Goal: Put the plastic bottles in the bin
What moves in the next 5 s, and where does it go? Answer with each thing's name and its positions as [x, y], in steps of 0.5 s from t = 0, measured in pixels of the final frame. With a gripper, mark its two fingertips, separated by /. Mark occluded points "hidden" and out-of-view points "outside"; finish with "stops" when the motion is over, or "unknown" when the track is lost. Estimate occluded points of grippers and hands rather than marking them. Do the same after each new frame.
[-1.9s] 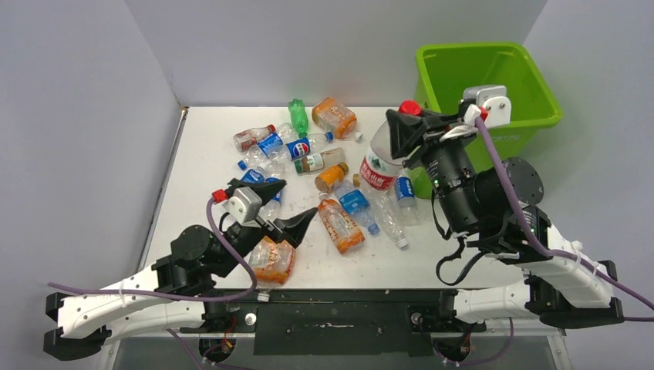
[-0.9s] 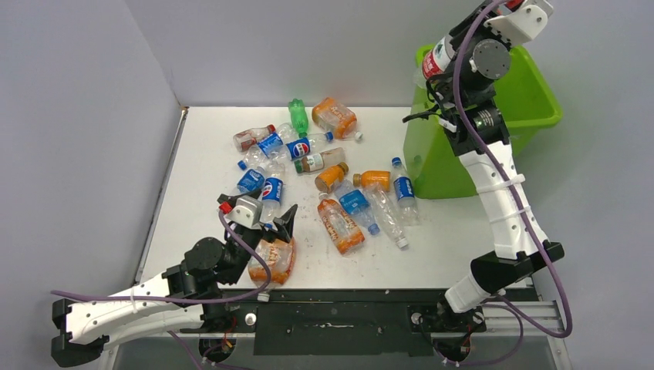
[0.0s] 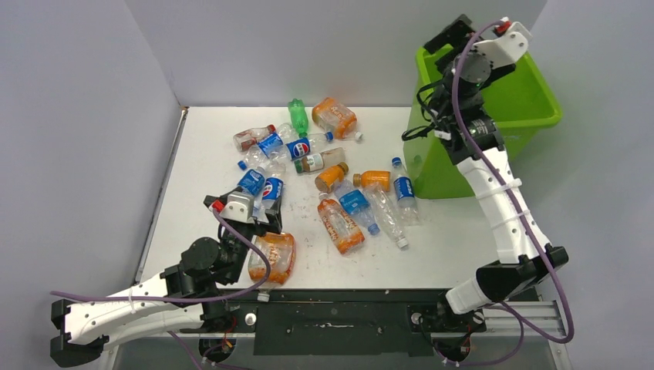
slim bottle with orange label: [339, 224] [339, 224] [339, 224] [339, 224] [338, 224] [338, 218] [341, 208] [341, 211] [340, 212] [329, 205] [309, 191]
robot's left gripper: [242, 186]/[280, 195] [255, 190]/[292, 202] [288, 213]/[319, 224] [288, 223]/[316, 229] [298, 225]/[324, 230] [299, 229]/[324, 232] [302, 221]/[319, 224] [339, 206]/[350, 217] [349, 209]/[351, 211] [344, 204]/[345, 206] [318, 192]/[320, 195]
robot's right gripper: [451, 28]/[481, 55] [385, 125]/[416, 128] [352, 219]/[378, 216] [344, 234]/[369, 229] [339, 238]/[361, 235] [346, 239]/[352, 239] [353, 227]/[357, 224] [348, 234]/[350, 230] [345, 238]/[348, 230] [344, 240]/[355, 220] [355, 213]/[372, 189]

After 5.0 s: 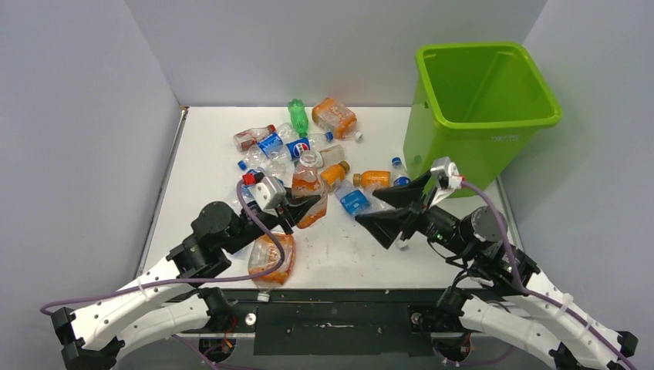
slim bottle with orange label: [309, 190] [308, 201] [311, 205] [312, 207] [311, 208] [311, 208] hidden hidden hidden hidden hidden
robot's left gripper: [318, 192]/[320, 195] [312, 204]/[314, 207] [317, 207]/[319, 210] [319, 211]/[321, 214] [316, 208]/[318, 211] [316, 208]/[320, 213] [295, 189]/[319, 219] [289, 185]/[315, 212] [285, 185]/[313, 208] [278, 182]/[310, 198] [253, 210]/[285, 208]
robot's right gripper: [355, 214]/[372, 191] [320, 180]/[343, 163] [314, 183]/[330, 171] [318, 182]/[324, 177] [313, 190]/[333, 177] [309, 180]/[315, 177] [393, 87]/[406, 84] [484, 24]/[500, 31] [509, 31]/[527, 47] [424, 64]/[456, 77] [338, 210]/[361, 205]

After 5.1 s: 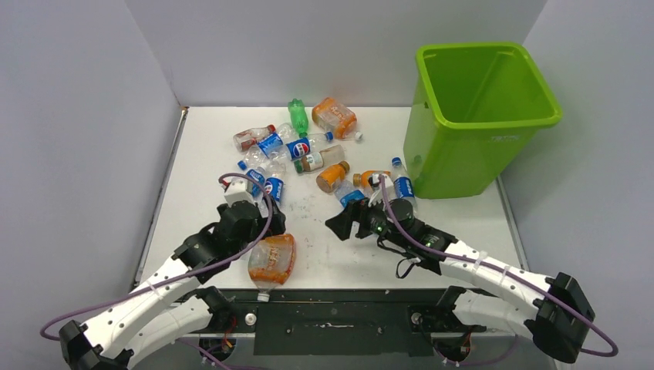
wide crushed bottle with orange label: [272, 262] [274, 262] [284, 264] [288, 264] [293, 264] [303, 260] [313, 257] [313, 257] [312, 257] [307, 258] [314, 251]
robot's left gripper: [253, 221]/[283, 216] [253, 247]/[281, 236] [269, 249]/[295, 240] [271, 243]/[298, 236] [269, 242]/[296, 236] [280, 255]/[303, 251] [288, 254]/[312, 251] [277, 239]/[303, 236] [281, 239]/[307, 237] [278, 230]/[304, 227] [256, 204]/[288, 206]
robot's right gripper: [327, 221]/[348, 214] [309, 260]/[328, 249] [313, 261]/[333, 252] [322, 263]/[343, 256] [317, 266]/[338, 259] [311, 251]/[326, 250] [316, 238]/[335, 238] [323, 284]/[342, 271] [312, 289]/[335, 276] [311, 286]/[320, 282] [330, 285]/[339, 280]

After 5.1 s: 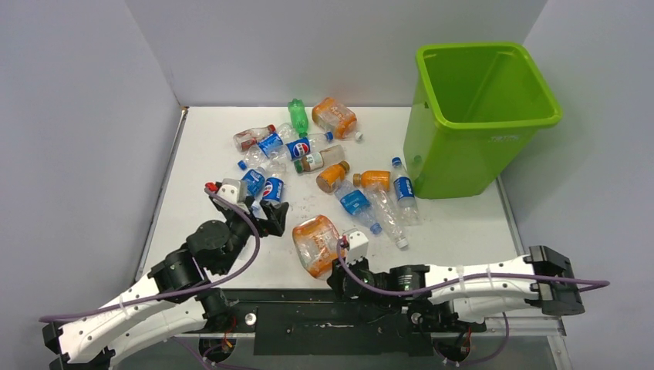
wide crushed bottle with orange label: [318, 247] [315, 225] [307, 233] [303, 224] [299, 216] [302, 214] [308, 216] [315, 220] [316, 224] [318, 226] [367, 177]
robot's left gripper: [254, 196]/[287, 203] [276, 186]/[299, 221] [289, 197]/[296, 231] [273, 191]/[277, 223] [301, 200]/[297, 229] [307, 205]/[308, 218] [312, 213]/[319, 229] [314, 216]/[322, 229] [319, 221]/[326, 233] [316, 222]/[324, 236] [300, 206]/[320, 239]
robot's right gripper: [330, 280]/[339, 275] [332, 260]/[341, 255] [329, 262]/[337, 256] [335, 239]/[344, 232] [325, 242]/[334, 236] [317, 245]/[341, 225] [345, 210]/[367, 188] [323, 206]/[349, 185] [309, 198]/[334, 183] [311, 196]/[321, 190] [344, 149]/[357, 143]

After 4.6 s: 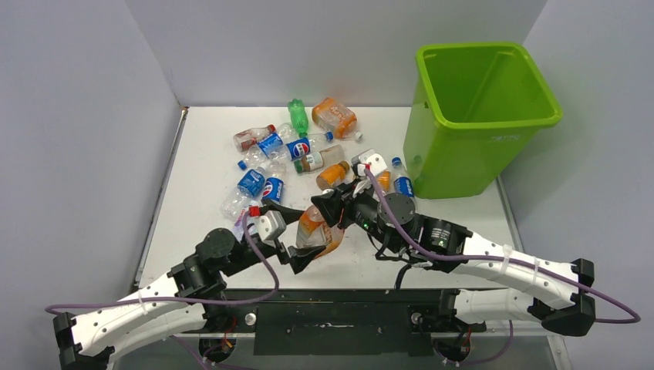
wide crushed bottle with orange label: [320, 227] [385, 157] [451, 87] [496, 45] hidden [468, 117] [465, 129] stops
robot's left gripper: [308, 213]/[326, 245] [299, 204]/[320, 236] [293, 199]/[317, 229] [293, 199]/[318, 227] [288, 198]/[315, 223] [280, 195]/[310, 218] [280, 196]/[309, 220] stops
robot's right gripper: [314, 196]/[324, 190] [378, 98]/[394, 95] [451, 39]/[467, 46] [544, 8]/[556, 22] [506, 24]/[534, 54] [398, 49]/[437, 62] [363, 196]/[395, 192] [385, 220]/[416, 223] [380, 233]/[407, 236] [379, 237]/[398, 239] [382, 239]/[394, 240]

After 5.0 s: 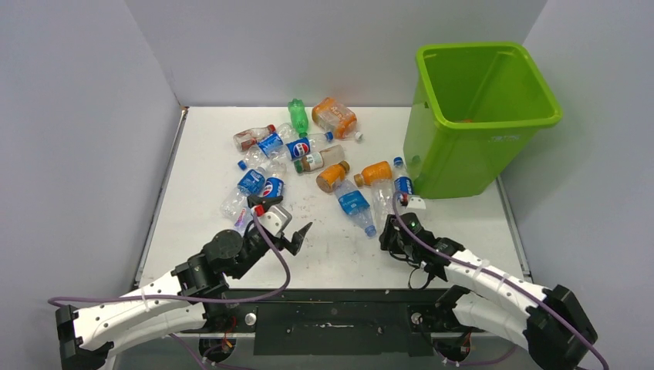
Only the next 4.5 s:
clear unlabelled bottle: [383, 211] [361, 207] [344, 210] [341, 218] [339, 222] [336, 226] [332, 230] [332, 225] [330, 216] [331, 215]
robot's left gripper: [284, 197]/[312, 222] [280, 192]/[307, 221] [310, 197]/[313, 230] [328, 202]/[319, 227] [329, 196]/[321, 223] [326, 190]/[320, 217] [326, 200]/[324, 211] [323, 220]/[328, 234] [325, 224]/[333, 236] [325, 228]/[333, 240]
robot's right gripper: [382, 238]/[393, 239] [363, 225]/[374, 222] [362, 246]/[371, 241] [358, 254]/[366, 248] [355, 257]/[363, 251] [352, 262]/[359, 256] [349, 257]/[359, 247] [376, 204]/[395, 187] [334, 192]/[357, 178] [327, 193]/[334, 189]

